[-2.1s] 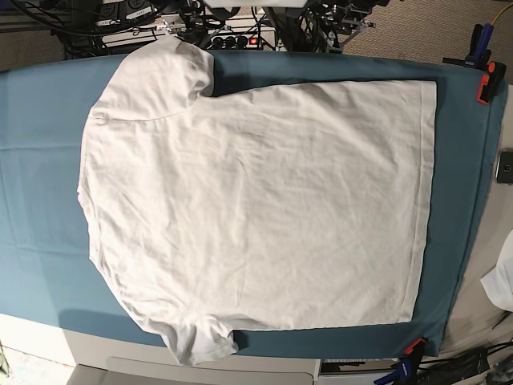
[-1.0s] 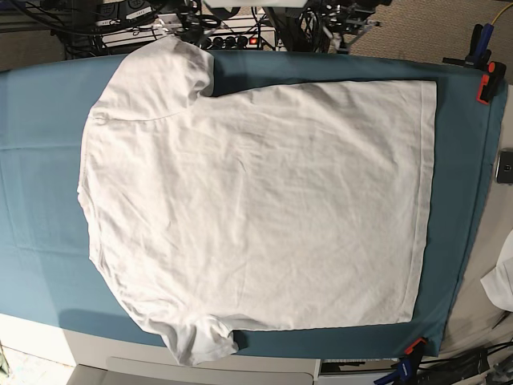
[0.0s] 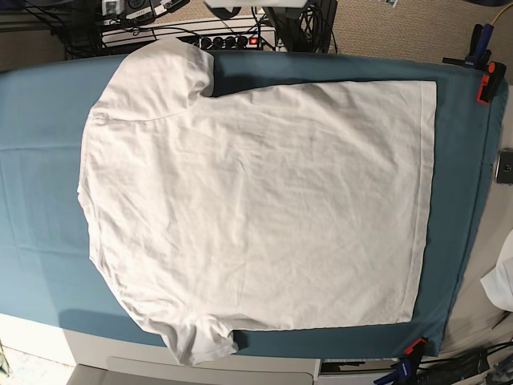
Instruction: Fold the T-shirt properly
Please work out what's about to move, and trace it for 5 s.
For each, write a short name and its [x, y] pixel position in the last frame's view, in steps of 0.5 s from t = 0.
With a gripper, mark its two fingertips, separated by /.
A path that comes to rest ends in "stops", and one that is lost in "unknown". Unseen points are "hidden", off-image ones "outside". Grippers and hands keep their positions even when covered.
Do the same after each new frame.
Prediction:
robot's left gripper: outside [401, 24]/[398, 23] [397, 26]/[394, 25] [398, 31]/[396, 30] [398, 31]/[396, 30] [399, 38]/[396, 36] [399, 42]/[396, 40] [409, 54]/[404, 51] [475, 101]/[461, 98] [464, 110]/[453, 109] [459, 95]/[448, 95]
robot's right gripper: outside [62, 65]/[61, 65] [65, 87]/[65, 87] [118, 101]/[116, 100] [140, 85]/[134, 80] [114, 75]/[108, 68] [128, 80]/[123, 73] [136, 76]/[136, 76] stops

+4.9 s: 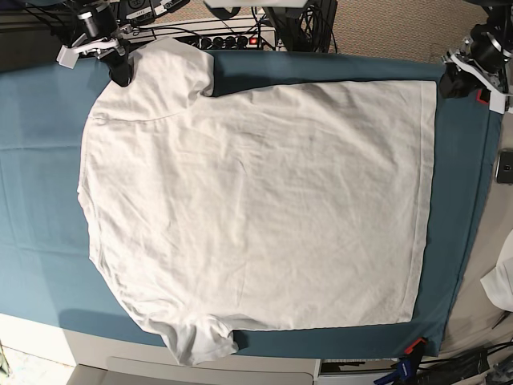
white T-shirt: [252, 201] [252, 201] [252, 201] [252, 201] [252, 201] [252, 201] [251, 189] [248, 175] [246, 160] [244, 147] [244, 149]
robot's left gripper: [457, 99]/[447, 99] [461, 100]/[449, 102] [458, 96]/[448, 98] [427, 104]/[417, 105] [425, 105]/[424, 105] [426, 104]/[424, 104] [432, 93]/[430, 93] [428, 75]/[426, 75] [427, 57]/[425, 57] [438, 52]/[436, 52] [435, 65]/[433, 64]
robot's right gripper: [134, 76]/[134, 76] [134, 76]/[134, 76] [134, 76]/[134, 76] [135, 76]/[134, 76] [135, 76]/[134, 76] [135, 76]/[134, 76] [124, 54]/[124, 54] [125, 33]/[125, 33] [127, 8]/[127, 7] outside [126, 20]/[126, 20]

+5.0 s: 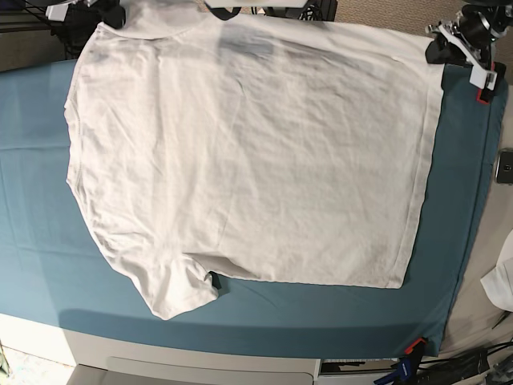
white T-shirt: [244, 149] [246, 174] [246, 181] [246, 184] [247, 184] [247, 184] [249, 184] [254, 184] [263, 183] stops
robot's left gripper: [435, 65]/[433, 64] [443, 106]/[441, 106] [430, 125]/[428, 125] [437, 140]/[435, 140] [446, 140]/[430, 138] [450, 141]/[435, 138] [462, 142]/[445, 139] [467, 143]/[450, 140] [479, 143]/[462, 140] [480, 159]/[456, 154] outside
robot's right gripper: [126, 20]/[126, 20] [112, 99]/[111, 99] [104, 130]/[103, 129] [128, 150]/[127, 150] [130, 143]/[122, 144] [109, 144]/[95, 144] [76, 141]/[63, 139] [76, 141]/[63, 139] [74, 139]/[60, 136] [89, 129]/[77, 127] [112, 86]/[102, 83]

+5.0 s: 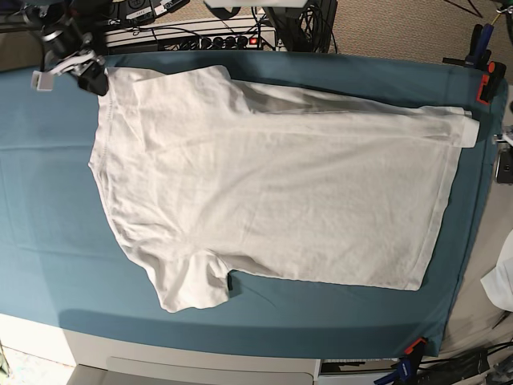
robot's left gripper: outside outside outside outside outside outside outside/[498, 125] [490, 119]/[474, 123] [470, 131]/[458, 132] [462, 121]/[460, 121] [459, 113]/[457, 113]
robot's right gripper: [112, 86]/[102, 83] [124, 75]/[115, 70] [126, 69]/[119, 65] [129, 76]/[123, 72] [131, 75]/[124, 71] [126, 93]/[117, 88] [125, 88]/[124, 87] [125, 87]/[124, 86] [126, 87]/[125, 86] [125, 80]/[124, 79] [107, 81]/[106, 80]

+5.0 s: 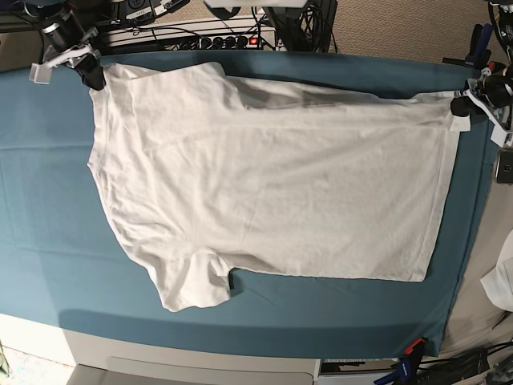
white T-shirt: [267, 177] [265, 172] [262, 162] stops
robot's left gripper: [459, 113]/[457, 113] [459, 110]/[457, 110] [461, 100]/[459, 100] [460, 98]/[451, 96] [471, 104]/[459, 100] [500, 134]/[485, 131] [487, 189]/[474, 188] [484, 176]/[470, 174] [479, 176]/[466, 174] [480, 179]/[467, 177] [466, 244]/[456, 249]
robot's right gripper: [107, 81]/[106, 80] [97, 76]/[95, 76] [87, 70]/[86, 70] [82, 74]/[74, 71] [70, 94]/[62, 92] [62, 135]/[53, 132] [66, 190]/[55, 190] [114, 247]/[105, 244] [136, 232]/[125, 230] [141, 239]/[140, 239] [140, 234]/[139, 234]

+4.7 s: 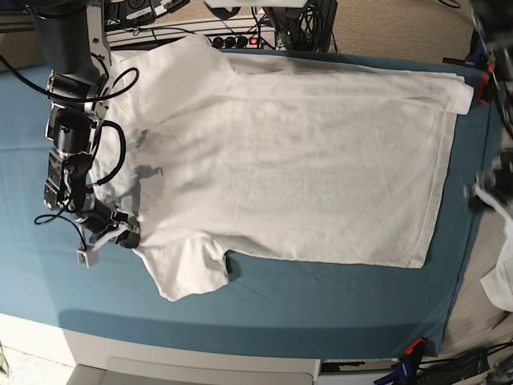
white T-shirt: [265, 160] [265, 160] [265, 160] [265, 160] [265, 160] [266, 155] [265, 139] [263, 123] [262, 119] stops
robot's left gripper: [486, 215]/[474, 217] [455, 254]/[446, 260] [437, 246]/[427, 251] [423, 249]/[413, 253] [426, 254]/[425, 255] [446, 250]/[446, 250] [457, 212]/[457, 212] [451, 177]/[451, 177] [456, 172]/[452, 173] [499, 184]/[489, 184] [491, 185]/[482, 185]
robot's right gripper: [141, 238]/[140, 238] [140, 235]/[139, 234] [140, 234]/[139, 234] [140, 234]/[139, 234] [132, 237]/[131, 237] [114, 238]/[113, 238] [121, 176]/[121, 177] [94, 146]/[93, 146] [101, 126]/[98, 127] [75, 175]/[61, 176] [117, 189]/[108, 184]

